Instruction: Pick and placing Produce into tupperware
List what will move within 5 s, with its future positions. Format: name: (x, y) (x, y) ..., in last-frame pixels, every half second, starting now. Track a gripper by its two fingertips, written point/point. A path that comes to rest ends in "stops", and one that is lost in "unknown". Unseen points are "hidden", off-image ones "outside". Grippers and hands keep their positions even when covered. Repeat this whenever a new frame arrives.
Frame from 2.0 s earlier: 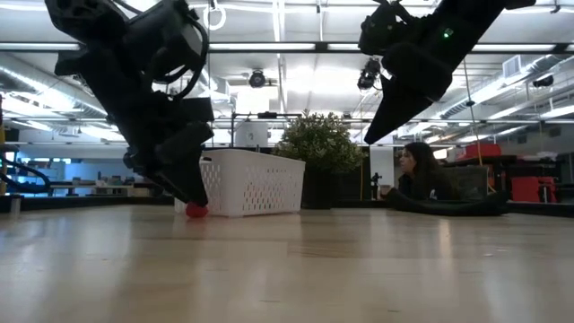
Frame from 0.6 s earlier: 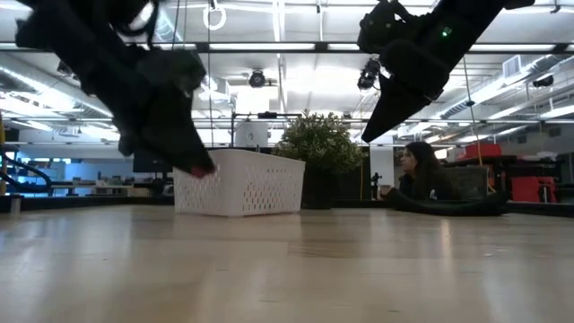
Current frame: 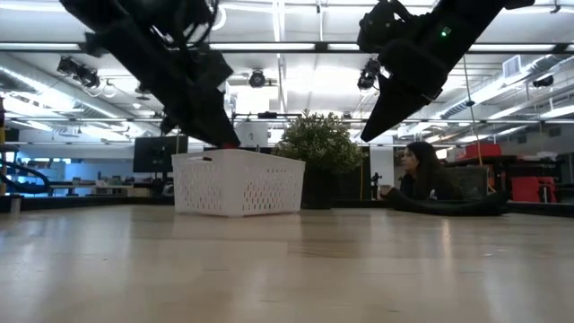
robot's left gripper: (233, 148)/(239, 144) (229, 160)/(234, 157) (241, 100)/(246, 93) (197, 77)/(200, 71) (130, 56)/(132, 49) (143, 84)/(143, 75) (147, 96)/(147, 88) (150, 83)/(150, 74) stops
robot's right gripper: (363, 140)/(365, 139) (362, 140)/(365, 139) (363, 140)/(365, 138) (375, 131)/(375, 134) (455, 33)/(453, 42) (479, 63)/(476, 71) (478, 49)/(476, 58) (484, 39)/(475, 51) (480, 17)/(466, 31) (454, 37)/(444, 50) (449, 41)/(441, 52)

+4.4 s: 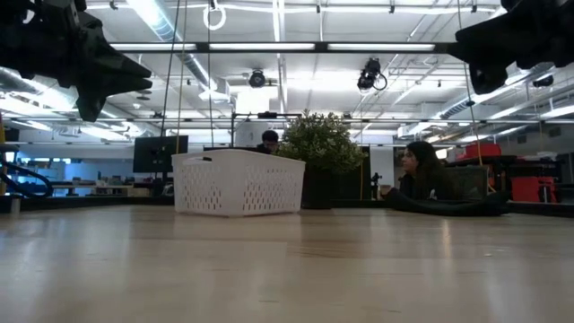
robot's right gripper: (456, 36)/(445, 49) (450, 43)/(441, 55) (461, 37)/(452, 49) (458, 38)/(450, 48) (459, 54)/(450, 62) stops

